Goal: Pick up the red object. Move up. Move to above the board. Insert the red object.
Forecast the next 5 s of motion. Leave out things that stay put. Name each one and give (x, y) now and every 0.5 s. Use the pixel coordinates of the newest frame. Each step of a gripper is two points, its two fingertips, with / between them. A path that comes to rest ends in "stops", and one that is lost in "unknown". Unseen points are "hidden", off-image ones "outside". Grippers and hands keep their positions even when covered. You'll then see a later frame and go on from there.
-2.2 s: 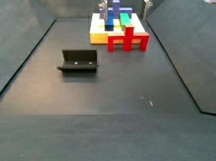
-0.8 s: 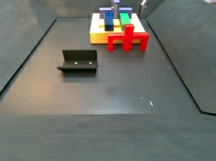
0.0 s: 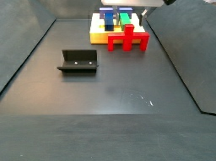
red three-legged block: (128, 38) (128, 38) (128, 38) (129, 38) (129, 38) (129, 39) (128, 40) (131, 19) (135, 0) hidden hidden
gripper: (117, 25)/(139, 25) (118, 29)/(139, 28) (119, 29)/(140, 29) (125, 29)/(134, 29) (125, 30)/(135, 30) (125, 30)/(135, 30) (123, 30)/(133, 30) (125, 9)/(136, 9) outside outside outside

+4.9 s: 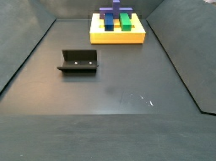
red three-legged block: hidden hidden (120, 4) (116, 6) (118, 8) (118, 11) (118, 14) stops
gripper: outside outside outside outside outside (112, 5)/(121, 4) (113, 6)/(122, 5) (113, 6)/(122, 6) (113, 6)/(122, 6) (111, 4)/(120, 4) (113, 5)/(122, 5)

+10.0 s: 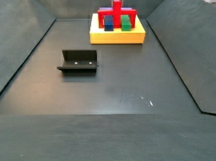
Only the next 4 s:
red three-legged block: (117, 14) (117, 14) (117, 13) (116, 13) (117, 13) (119, 13) (118, 15) (118, 16) (117, 19)
gripper: (112, 5)/(120, 5) (112, 5)/(121, 5) outside (111, 5)/(120, 5) (112, 2)/(121, 2) (113, 3)/(122, 3) (113, 6)/(122, 6) (112, 7)/(121, 7) (112, 11)/(121, 11)

